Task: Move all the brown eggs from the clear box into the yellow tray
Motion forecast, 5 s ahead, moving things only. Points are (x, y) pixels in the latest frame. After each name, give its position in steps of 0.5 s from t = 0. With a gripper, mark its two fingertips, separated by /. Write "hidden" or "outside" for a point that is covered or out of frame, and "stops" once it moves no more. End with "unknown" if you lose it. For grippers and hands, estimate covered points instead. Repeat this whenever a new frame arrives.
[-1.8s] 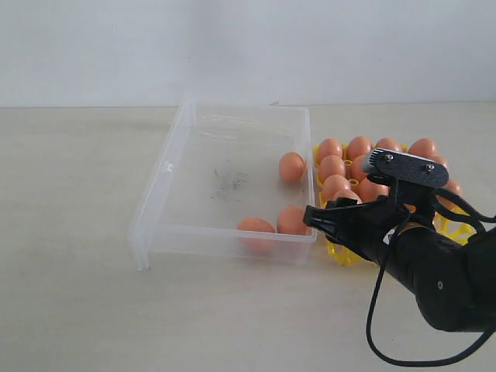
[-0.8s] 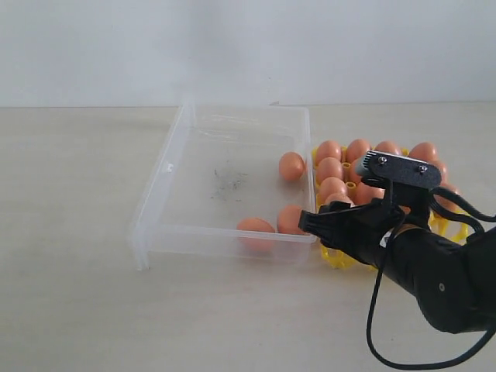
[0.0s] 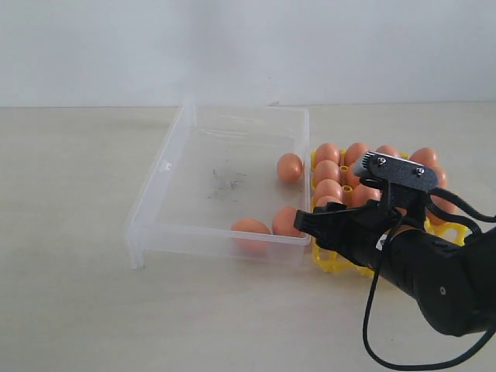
brown egg: (329, 212) (322, 204) (322, 210) (323, 215) (327, 217) (332, 219) hidden (337, 228) stops
robot's right gripper: (312, 217)/(342, 223) (303, 205)/(332, 216) (317, 215)/(347, 227) (305, 219)/(335, 229) (306, 224)/(336, 235) (302, 225)/(340, 239) (329, 191)/(350, 193) (344, 247)/(344, 247) (347, 230)/(347, 230) (337, 234)/(337, 234) (375, 167)/(375, 167)

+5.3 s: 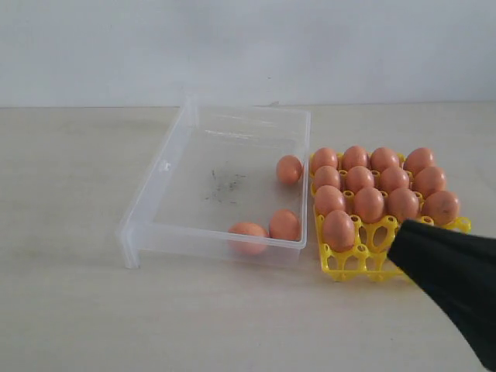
clear plastic box: (226, 188) (226, 188) (226, 188) (226, 188) (226, 188) (226, 188) (226, 188) (226, 188) (226, 188) (226, 188) (221, 201)
brown egg: (248, 238) (248, 238) (248, 238) (248, 238) (248, 238) (248, 238) (248, 238) (248, 238) (248, 238) (248, 238) (246, 249)
brown egg: (285, 226) (285, 226) (285, 226) (285, 226) (285, 226) (285, 226) (285, 226) (285, 226) (285, 226) (285, 226) (281, 240)
robot's left gripper: outside outside outside outside outside outside outside (118, 113)/(120, 105) (220, 185)/(210, 246) (267, 157)/(258, 209) (258, 198)/(249, 250)
robot's right gripper: (405, 238)/(405, 238) outside (453, 241)/(453, 241) outside outside stops

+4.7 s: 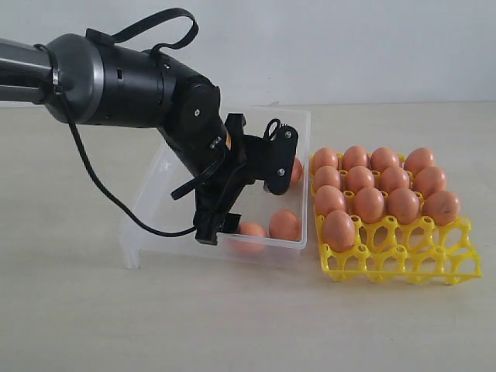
clear plastic box: (226, 188) (219, 209) (212, 218) (206, 227) stops
brown egg: (248, 238) (244, 257) (232, 267) (220, 277) hidden hidden hidden (405, 214) (386, 209) (401, 199) (398, 204)
brown egg: (285, 226) (278, 250) (271, 265) (263, 281) (268, 251) (273, 221) (275, 202) (275, 195) (277, 201) (279, 204) (281, 204)
brown egg: (289, 170) hidden hidden (280, 212) hidden hidden hidden (287, 173) stops
robot's left gripper: (253, 178)/(242, 228) (264, 210)/(257, 263) (247, 234)/(249, 286) (225, 244)/(245, 292) (220, 262)/(254, 302) (229, 267)/(255, 288) (307, 181)/(337, 203) (407, 188)/(445, 211) (379, 200)/(415, 205) (408, 195)/(446, 217) (397, 174)/(424, 205)

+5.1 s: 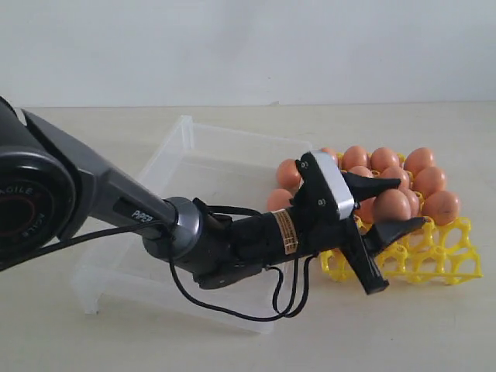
clear plastic box: (204, 229) (195, 214) (205, 211) stops
yellow egg tray: (393, 217) (393, 217) (393, 217) (394, 216) (396, 216) (397, 213) (394, 210) stops
brown egg: hidden (339, 230) (339, 230) hidden hidden hidden (339, 222) (341, 217) stops
brown egg: (391, 209) (366, 227) (375, 228) (386, 225) (396, 222) (402, 223) (393, 213) (378, 218) stops
brown egg: (281, 203) (272, 191) (271, 186) (274, 186) stops
brown egg: (289, 174) (282, 167) (284, 159) stops
robot's left gripper: (403, 184)/(426, 219) (389, 204)/(396, 242) (398, 208)/(404, 245) (407, 207)/(413, 244) (417, 198)/(426, 235) (419, 207)/(429, 242) (407, 191)/(421, 219) (400, 185)/(420, 235) (344, 97)/(378, 136) (251, 126)/(289, 121) (159, 85)/(173, 124)

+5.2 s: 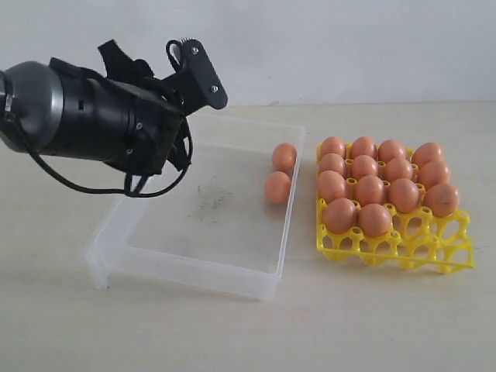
brown egg: (277, 188) (277, 188) (277, 188) (277, 189) (271, 195) (265, 207) (259, 216) (249, 219) (242, 220) (243, 219) (252, 215)
robot's left gripper: (144, 87)/(168, 123) (215, 181)/(250, 191) (248, 150)/(283, 143) (258, 165)/(291, 164) (264, 183)/(298, 185) (255, 182)/(291, 186) (235, 185)/(278, 192) (236, 210)/(276, 221) (243, 213)/(270, 222) (234, 211)/(277, 223) (241, 216)/(276, 221)

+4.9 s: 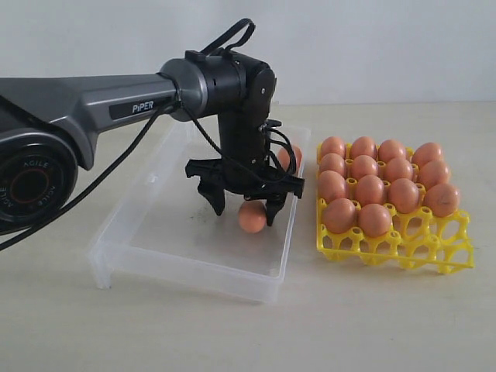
clear plastic box: (208, 210) (208, 210) (228, 212) (233, 212) stops
brown egg: (252, 216) (253, 208) hidden hidden (224, 132) hidden hidden hidden hidden hidden (351, 102)
brown egg: (289, 159) (289, 159) (292, 171) (302, 163) (307, 158) stops
robot's left gripper: (234, 212)/(278, 220) (250, 214)/(277, 221) (289, 163)/(315, 171) (250, 159)/(277, 163) (262, 124)/(267, 153) (242, 122)/(259, 145) (245, 133)/(270, 146) (259, 128)/(278, 148) (266, 126)/(281, 150) (300, 130)/(318, 152) (351, 85)/(378, 98)

